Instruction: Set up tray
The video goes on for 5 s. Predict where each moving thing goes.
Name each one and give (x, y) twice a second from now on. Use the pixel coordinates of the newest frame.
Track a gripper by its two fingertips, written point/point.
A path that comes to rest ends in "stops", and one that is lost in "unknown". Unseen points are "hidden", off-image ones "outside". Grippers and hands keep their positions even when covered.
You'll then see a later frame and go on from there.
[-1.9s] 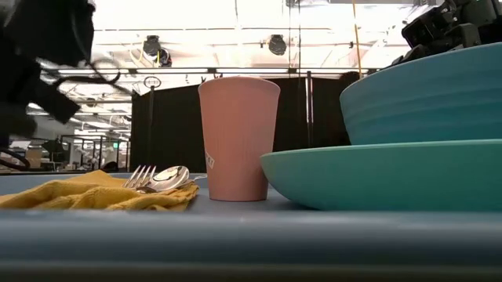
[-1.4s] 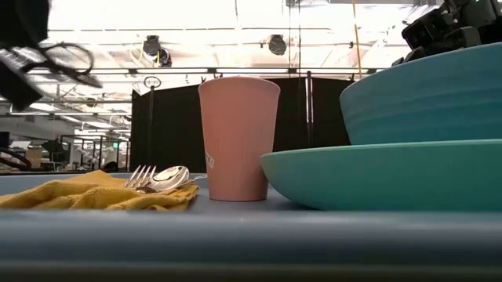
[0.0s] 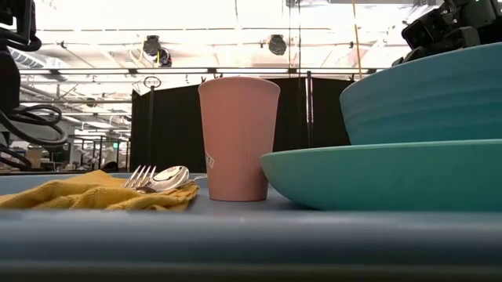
robot's left gripper: outside outside outside outside (32, 146)/(32, 146) (21, 126)/(25, 128) outside/(5, 147) (6, 144)/(13, 144) outside/(8, 158) outside/(18, 181) outside/(2, 200)

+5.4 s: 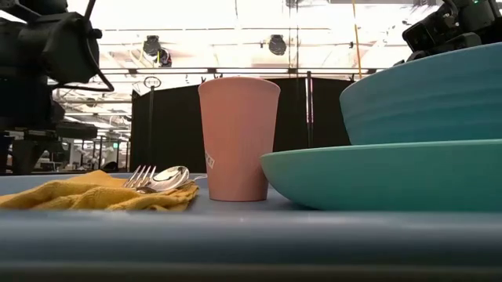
knife with cream handle: hidden (67, 169) (92, 123) (77, 103) (58, 83) (50, 120) (41, 156) (35, 182) (33, 187) (31, 191) (31, 193)
robot's left gripper: outside (47, 179)/(59, 179) (99, 121)/(111, 114) (96, 119)/(117, 109) (47, 100)/(78, 91) outside/(22, 132) outside outside outside outside outside
robot's right gripper: (365, 96)/(365, 96) (365, 95)/(365, 95) (363, 88)/(363, 88) (362, 84)/(362, 84) (366, 98)/(366, 98) stops

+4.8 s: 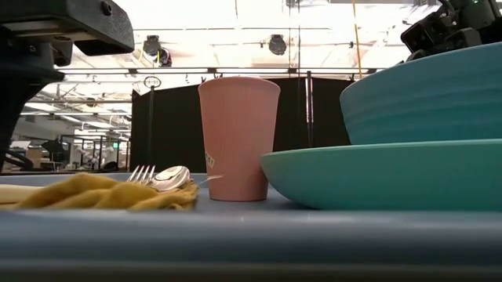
robot's left gripper: outside outside outside outside (164, 29)/(163, 29) (136, 42)/(136, 42) (138, 73)/(138, 73) (130, 72)/(130, 72) (118, 69)/(118, 69) (118, 86)/(118, 86) (118, 81)/(118, 81)
robot's right gripper: (366, 96)/(366, 96) (364, 85)/(364, 85) (366, 71)/(366, 71) (363, 61)/(363, 61) (366, 53)/(366, 53) (373, 55)/(373, 55) (380, 66)/(380, 66) (379, 90)/(379, 90) (378, 111)/(378, 111) (378, 115)/(378, 115) (384, 87)/(384, 87)

